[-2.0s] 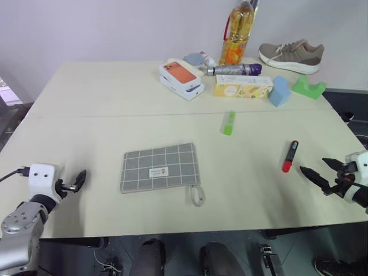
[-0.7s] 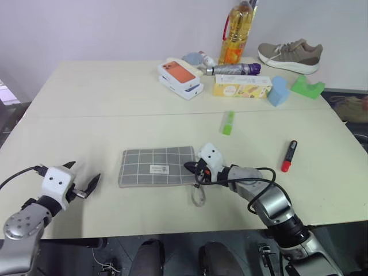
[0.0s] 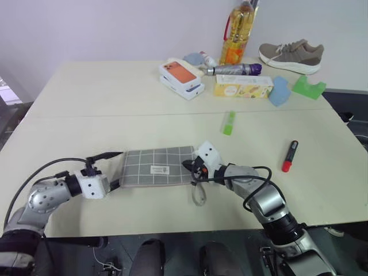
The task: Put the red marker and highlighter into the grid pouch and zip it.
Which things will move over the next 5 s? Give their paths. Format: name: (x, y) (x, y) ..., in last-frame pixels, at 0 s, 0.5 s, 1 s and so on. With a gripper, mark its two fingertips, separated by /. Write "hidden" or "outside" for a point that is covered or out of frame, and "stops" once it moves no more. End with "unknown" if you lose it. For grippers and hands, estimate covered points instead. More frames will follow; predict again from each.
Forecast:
grey grid pouch: (158, 167) (161, 164) (176, 138) (181, 134) (183, 134) (200, 130) (191, 122) (168, 114) (172, 116) (176, 117) (179, 117)
green highlighter: (229, 122) (229, 122) (229, 122) (229, 122) (229, 122) (229, 122) (229, 122) (229, 122) (225, 121) (220, 120) (215, 121)
left gripper: (124, 182)/(124, 152) (139, 167)/(140, 165) (151, 151)/(151, 146) (157, 151)/(157, 147) (160, 152)/(160, 147) (176, 148)/(175, 143) (170, 140)/(169, 136) (149, 133)/(147, 129) (153, 134)/(150, 130) (156, 135)/(154, 130) (158, 136)/(156, 131)
right gripper: (182, 163)/(183, 162) (184, 162)/(186, 160) (213, 136)/(229, 120) (205, 143)/(221, 131) (206, 141)/(209, 139) (171, 154)/(173, 152) (184, 154)/(193, 135) (218, 128)/(228, 118) (218, 129)/(227, 120) (218, 129)/(225, 121) (217, 131)/(223, 124)

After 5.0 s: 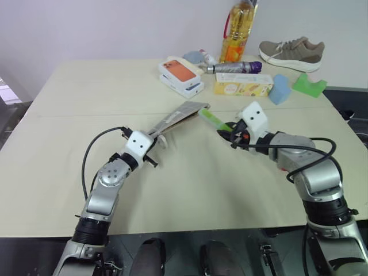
grey grid pouch: (179, 117) (184, 125) (192, 144) (195, 136) (195, 130) (196, 128) (198, 128) (204, 131) (210, 136) (213, 132) (224, 120)
green highlighter: (215, 121) (209, 132) (202, 153) (200, 139) (202, 133) (203, 132) (204, 131) (210, 132) (217, 137) (223, 132) (235, 116)
black marker with red cap: (290, 156) hidden hidden (290, 156) (288, 155) (264, 150) (227, 143) (220, 141) (218, 142) (216, 137) (224, 121)
left gripper: (158, 136)/(156, 131) (163, 142)/(162, 137) (172, 157)/(172, 152) (174, 149)/(174, 144) (178, 145)/(177, 141) (178, 143)/(177, 139) (177, 142)/(176, 137) (182, 143)/(181, 139) (190, 148)/(190, 144) (187, 144)/(187, 140) (197, 135)/(194, 132)
right gripper: (217, 131)/(223, 124) (212, 141)/(217, 133) (210, 161)/(214, 148) (240, 152)/(253, 134) (277, 153)/(288, 141) (262, 155)/(266, 143) (229, 148)/(232, 142) (222, 147)/(225, 140) (208, 143)/(209, 138) (213, 144)/(219, 121) (205, 158)/(215, 141)

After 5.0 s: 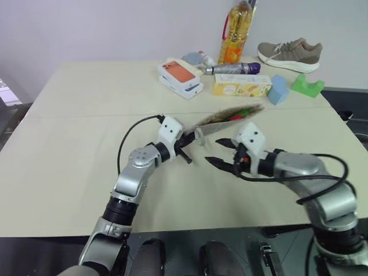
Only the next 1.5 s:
grey grid pouch: (224, 120) (217, 126) (206, 132) (193, 144)
left gripper: (197, 135)/(194, 132) (190, 138)/(188, 134) (181, 143)/(180, 138) (170, 155)/(165, 142)
right gripper: (205, 158)/(215, 141) (220, 149)/(229, 138) (244, 140)/(250, 134) (252, 144)/(263, 135)

